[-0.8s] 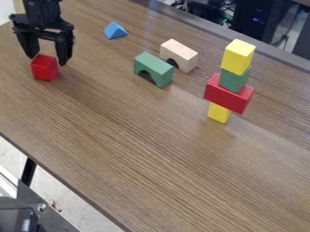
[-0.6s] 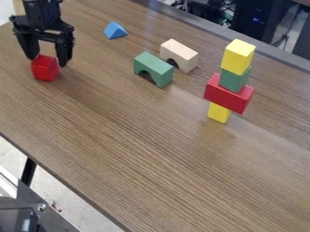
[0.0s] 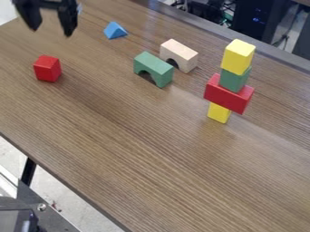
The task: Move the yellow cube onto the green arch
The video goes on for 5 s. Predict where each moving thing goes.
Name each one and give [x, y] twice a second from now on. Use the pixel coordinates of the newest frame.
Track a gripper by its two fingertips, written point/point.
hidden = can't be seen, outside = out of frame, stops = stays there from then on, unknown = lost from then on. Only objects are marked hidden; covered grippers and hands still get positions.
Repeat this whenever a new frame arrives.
yellow cube: [238, 57] [238, 57] [238, 57] [238, 57] [238, 57] [238, 57] [238, 57] [238, 57] [236, 55] [229, 43] [200, 8]
black robot gripper: [35, 30]/[68, 36] outside outside outside outside outside outside [221, 38]/[261, 51] [216, 51]/[250, 64] [212, 48]/[239, 57] [184, 12]/[211, 19]

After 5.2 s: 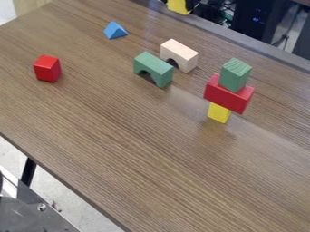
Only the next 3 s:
yellow cube: [180, 1] [170, 23] [151, 34] [145, 42] [145, 41] [148, 47] [147, 51]
black robot gripper: [165, 2]/[189, 10] [155, 25]/[176, 35] [137, 36]/[156, 46] [131, 44]/[150, 53] [132, 44]/[151, 53] [135, 49]/[154, 58] [134, 53]/[154, 62]

